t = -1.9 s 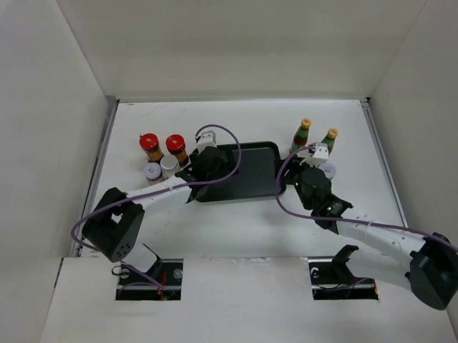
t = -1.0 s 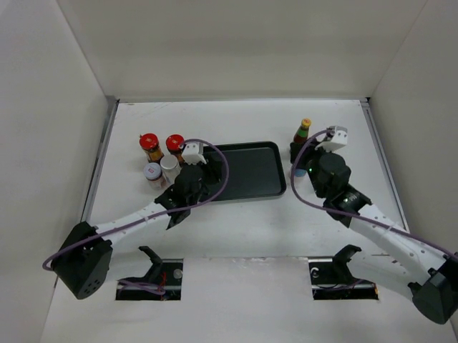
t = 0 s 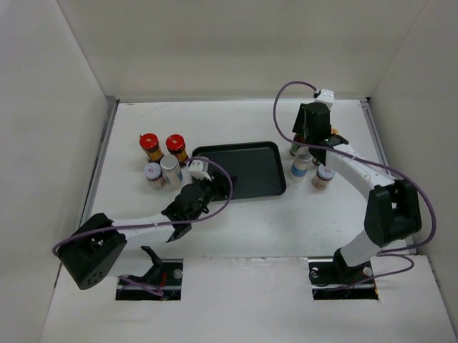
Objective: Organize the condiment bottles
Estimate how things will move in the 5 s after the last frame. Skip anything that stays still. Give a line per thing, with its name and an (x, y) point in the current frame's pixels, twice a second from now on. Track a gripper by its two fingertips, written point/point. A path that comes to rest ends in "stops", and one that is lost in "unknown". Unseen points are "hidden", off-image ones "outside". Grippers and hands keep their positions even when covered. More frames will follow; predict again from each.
green-labeled sauce bottle with yellow cap: (301, 137) (301, 137) (289, 130) (275, 137) (269, 141) stops
green-labeled sauce bottle with yellow cap: (326, 147) (326, 147) (326, 147) (326, 147) (326, 147) (326, 147) (326, 147) (326, 147) hidden (270, 121) (241, 134)
robot's left gripper: (225, 176)/(235, 177) (225, 177)/(237, 178) (221, 176)/(234, 176) (217, 175)/(231, 175) (217, 175)/(231, 175) (217, 175)/(231, 175) (218, 176)/(231, 175) (218, 176)/(231, 176) (218, 176)/(231, 176) (214, 173)/(227, 172) (206, 170)/(219, 169)
robot's right gripper: (299, 121)/(311, 124) (301, 122)/(310, 123) (284, 115)/(294, 115) (268, 125)/(277, 125) (264, 126)/(280, 126) (312, 115)/(317, 117) (322, 134)/(339, 140) (328, 130)/(336, 133) (332, 117)/(343, 120) (271, 85)/(283, 85) (229, 117)/(239, 115)

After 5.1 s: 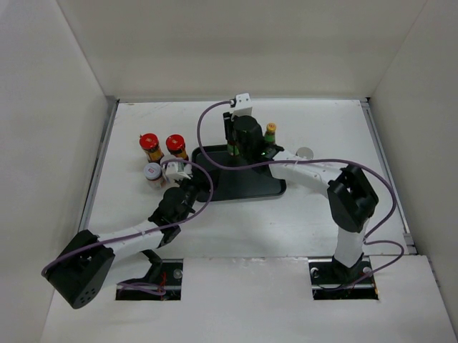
green-labeled sauce bottle with yellow cap: (233, 137) (242, 141) stops
robot's left gripper: (206, 170)/(219, 169) (206, 173)/(219, 171) (207, 174)/(220, 172) (208, 172)/(221, 170) (178, 138)/(196, 131) (159, 147)/(181, 137) (155, 160)/(178, 152) (161, 164)/(177, 159) (172, 146)/(190, 143) (203, 139)/(219, 139) (195, 137)/(211, 136)
robot's right gripper: (228, 120)/(238, 118) (241, 126)/(250, 125) (239, 120)/(256, 120) (262, 129)/(263, 129) (260, 155)/(267, 155) (252, 160)/(265, 159) (252, 161)/(265, 161) (251, 162)/(265, 161) (252, 163)/(265, 162) (255, 161)/(269, 160) (256, 160)/(270, 160)

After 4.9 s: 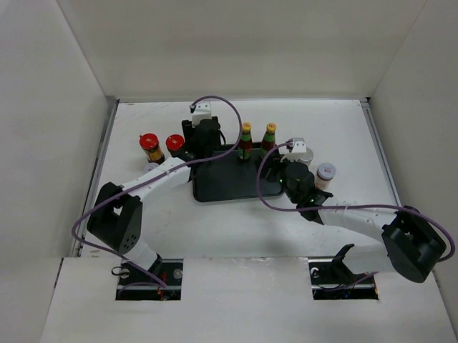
tall white shaker with blue label: (301, 164) (301, 164) (301, 164) (301, 164) (301, 164) (301, 164) (246, 159) (222, 157) (226, 145) stops
robot's left gripper: (195, 134)/(211, 132) (193, 139)/(216, 136) (199, 135)/(224, 132) (201, 169)/(222, 167) (195, 172)/(214, 168) (191, 170)/(209, 165) (183, 171)/(200, 164) (180, 170)/(196, 163) stops
robot's right gripper: (256, 160)/(269, 160) (257, 159)/(273, 159) (271, 156)/(275, 156) (300, 145)/(321, 151) (293, 145)/(315, 150) (297, 152)/(313, 155) (241, 146)/(259, 143) (211, 150)/(226, 144) (218, 136)/(233, 131) (215, 135)/(232, 130) (223, 115)/(232, 113)

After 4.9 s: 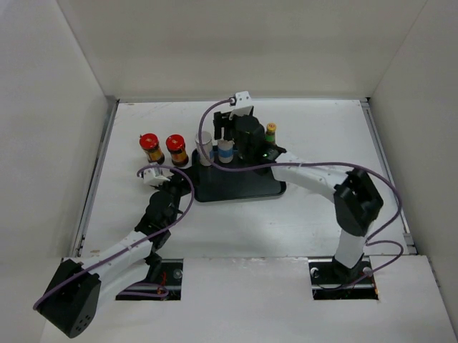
red-lidded chili sauce jar: (177, 150) (177, 150) hidden hidden hidden (180, 154) hidden (208, 175) stops
robot's left gripper: (181, 171)/(196, 164) (171, 155)/(184, 147) (164, 146)/(185, 136) (167, 149)/(187, 140) (166, 146)/(183, 140) (163, 142)/(183, 136) (193, 159)/(213, 157) (198, 169)/(217, 168) (188, 158)/(214, 153) (141, 143)/(165, 130) (140, 146)/(162, 134)
robot's right gripper: (214, 120)/(233, 116) (251, 155)/(255, 154) (253, 163)/(268, 162) (252, 164)/(267, 162) (251, 164)/(268, 162) (251, 163)/(269, 162) (258, 160)/(276, 159) stops

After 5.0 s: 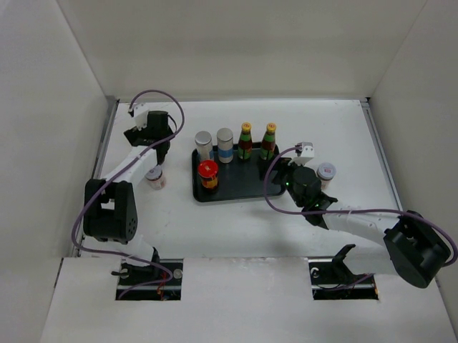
red-lidded chili sauce jar: hidden hidden hidden (232, 154) hidden hidden hidden (238, 169) stops
robot's left gripper: (140, 146)/(161, 134) (143, 148)/(158, 139) (145, 124)/(165, 115) (212, 134)/(234, 135) (227, 160)/(246, 163) (228, 162)/(247, 165) (227, 157)/(251, 160) (182, 145)/(199, 140) (141, 180)/(162, 168) (144, 177)/(162, 166) (146, 175)/(160, 166)
robot's right gripper: (258, 161)/(278, 162) (258, 161)/(277, 162) (259, 161)/(278, 162) (281, 154)/(299, 159) (284, 153)/(301, 159) (283, 154)/(301, 160) (283, 154)/(301, 160) (287, 157)/(292, 158) (279, 157)/(293, 161) (276, 158)/(291, 162) (274, 158)/(289, 162)

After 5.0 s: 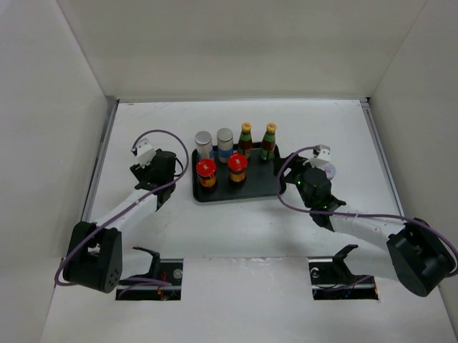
red-lidded chili sauce jar: (238, 169) (238, 169) (238, 169) (236, 168) (232, 166) (227, 166) (226, 165) hidden (226, 165) stops
short white-lidded jar: (323, 176) (323, 176) hidden hidden hidden hidden hidden hidden (323, 176) (323, 176) (292, 167)
robot's left gripper: (146, 175)/(160, 166) (181, 135)/(200, 129) (253, 151)/(271, 154) (258, 165)/(274, 170) (249, 162)/(266, 165) (243, 164)/(260, 167) (250, 163)/(274, 168) (231, 150)/(235, 150) (163, 178)/(167, 175) (168, 188)/(174, 184) (169, 187)/(177, 181)
robot's right gripper: (274, 158)/(289, 162) (277, 156)/(292, 160) (299, 149)/(313, 156) (298, 153)/(312, 160) (297, 155)/(310, 163) (296, 156)/(310, 163) (300, 156)/(308, 160) (308, 159)/(325, 168) (323, 167)/(343, 179) (319, 168)/(333, 175) (288, 157)/(304, 161)

